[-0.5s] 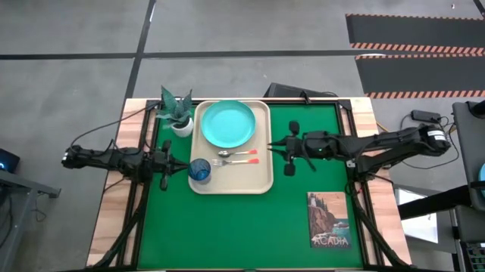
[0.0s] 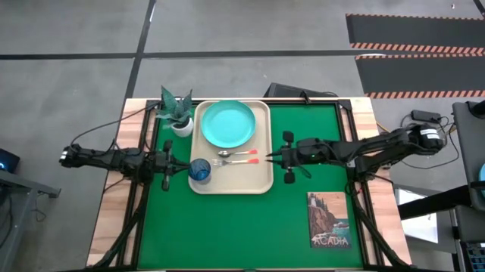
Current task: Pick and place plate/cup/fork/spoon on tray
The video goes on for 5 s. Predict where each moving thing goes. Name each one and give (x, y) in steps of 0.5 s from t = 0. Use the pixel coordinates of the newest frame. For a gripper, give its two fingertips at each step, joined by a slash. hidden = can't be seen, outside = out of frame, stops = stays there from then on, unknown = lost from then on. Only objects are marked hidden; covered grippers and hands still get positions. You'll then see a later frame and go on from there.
robot's right gripper: (264, 159)/(264, 156) (288, 156)/(288, 153) (308, 152)/(309, 149) (309, 149)/(310, 147) stops

